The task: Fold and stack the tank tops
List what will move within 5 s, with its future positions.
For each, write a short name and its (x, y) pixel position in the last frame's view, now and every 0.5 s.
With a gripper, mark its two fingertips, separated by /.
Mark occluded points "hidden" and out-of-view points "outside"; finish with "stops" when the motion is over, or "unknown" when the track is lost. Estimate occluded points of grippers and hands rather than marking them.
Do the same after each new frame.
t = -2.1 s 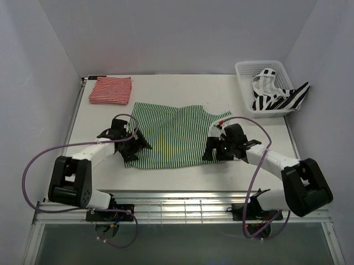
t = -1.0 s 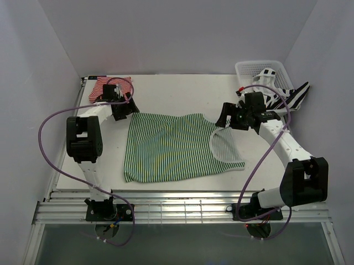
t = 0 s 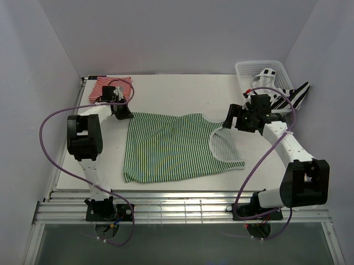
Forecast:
green striped tank top: (178, 147) (176, 145) (176, 146) (176, 145) (175, 127) (174, 91) (174, 113) (174, 143) (176, 148) (177, 146) (178, 138)
robot's left gripper: (133, 116)/(133, 116) (131, 108)/(131, 108) (129, 110)/(129, 110) (129, 111)/(129, 111) (119, 97)/(119, 97) (102, 66)/(102, 66) (92, 59)/(92, 59) (114, 109)/(122, 98) (123, 102)/(136, 95) (132, 129)/(145, 121) (135, 108)/(147, 101)
robot's right gripper: (223, 126)/(239, 128) (223, 117)/(238, 120) (218, 117)/(235, 119) (224, 120)/(229, 121) (236, 103)/(236, 103) (255, 81)/(255, 81) (263, 84)/(264, 84) (225, 109)/(237, 110) (217, 119)/(232, 119) (211, 126)/(225, 126) (211, 108)/(225, 110)

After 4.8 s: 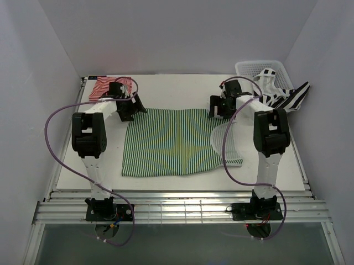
green striped tank top: (178, 142) (178, 134) (178, 128) stops
robot's left gripper: (133, 119)/(146, 112) (135, 106)/(148, 99) (143, 116)/(157, 111) (138, 147)/(152, 139) (130, 149)/(145, 140) (124, 155)/(139, 145) (123, 157)/(137, 146) (122, 158)/(135, 146) (121, 157)/(135, 146) (121, 159)/(135, 147) (121, 159)/(133, 148)
robot's right gripper: (210, 118)/(224, 119) (211, 103)/(225, 103) (210, 135)/(225, 133) (204, 154)/(217, 153) (196, 134)/(208, 134) (198, 138)/(211, 137) (203, 147)/(217, 145) (201, 153)/(214, 151) (196, 143)/(210, 141) (197, 140)/(212, 138) (203, 142)/(219, 138)

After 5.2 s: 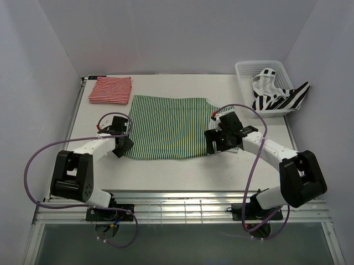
robot's left gripper: (123, 154)/(130, 148) (129, 147)/(129, 147) (130, 146)/(130, 146) (130, 146)/(130, 146) (130, 146)/(130, 146) (131, 148)/(131, 148) (131, 148)/(131, 148) (132, 148)/(132, 148) (131, 148)/(131, 148) (132, 141)/(132, 141) (132, 141)/(132, 141)
robot's right gripper: (207, 151)/(222, 147) (208, 147)/(210, 147) (207, 142)/(208, 141) (206, 147)/(219, 144) (216, 141)/(216, 141) (222, 155)/(234, 152) (215, 148)/(224, 142) (214, 148)/(217, 146) (215, 138)/(215, 138) (212, 130)/(214, 129) (211, 142)/(219, 138)

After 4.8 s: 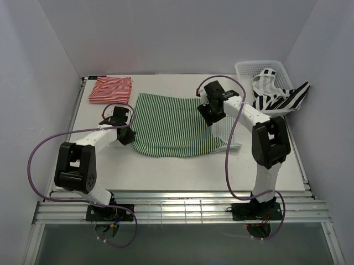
green striped tank top: (180, 126) (183, 128) (183, 128) (184, 129) (186, 131) (187, 130) (187, 126) (186, 124) (186, 132) (186, 139) (186, 139)
robot's left gripper: (132, 140)/(132, 140) (132, 144)/(132, 144) (132, 143)/(132, 143) (131, 148)/(131, 148) (131, 148)/(131, 148) (134, 144)/(134, 144) (136, 131)/(136, 131) (136, 127)/(136, 127) (129, 157)/(134, 153) (140, 143)/(155, 133) (166, 151)/(181, 149)
robot's right gripper: (208, 126)/(215, 121) (213, 155)/(225, 150) (235, 147)/(247, 149) (240, 154)/(240, 154) (247, 152)/(248, 152) (247, 147)/(247, 147) (246, 140)/(246, 140) (247, 137)/(247, 137) (248, 158)/(249, 159) (228, 156)/(237, 158) (217, 165)/(225, 167)

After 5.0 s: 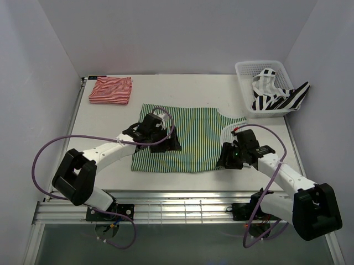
robot's left gripper: (166, 151)/(181, 149) (166, 152)/(181, 151) (173, 155)/(188, 158) (203, 165)/(212, 176) (214, 165)/(214, 165) (217, 163)/(217, 163) (210, 152)/(210, 152) (207, 152)/(207, 152) (204, 151)/(208, 151) (189, 149)/(200, 149) (180, 145)/(195, 146)
robot's right gripper: (217, 165)/(225, 167) (216, 160)/(220, 162) (216, 154)/(217, 154) (232, 152)/(247, 159) (233, 156)/(248, 163) (226, 160)/(240, 164) (217, 159)/(231, 161) (212, 152)/(225, 151) (205, 151)/(218, 150) (201, 140)/(214, 140) (199, 140)/(211, 138)

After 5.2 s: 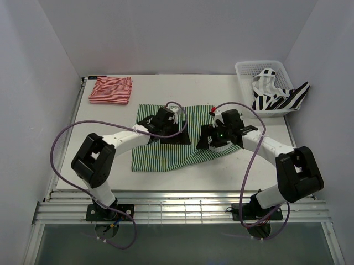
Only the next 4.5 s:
robot's left gripper: (175, 143)/(190, 143) (149, 150)/(164, 146) (146, 153)/(162, 149) (148, 154)/(164, 150) stops
robot's right gripper: (197, 147)/(210, 144) (192, 154)/(205, 151) (181, 135)/(194, 132) (189, 137)/(203, 133) (194, 144)/(209, 139) (193, 144)/(203, 139) (196, 142)/(196, 142) (212, 163)/(213, 163) (216, 162)/(233, 164) (228, 145)/(245, 150)

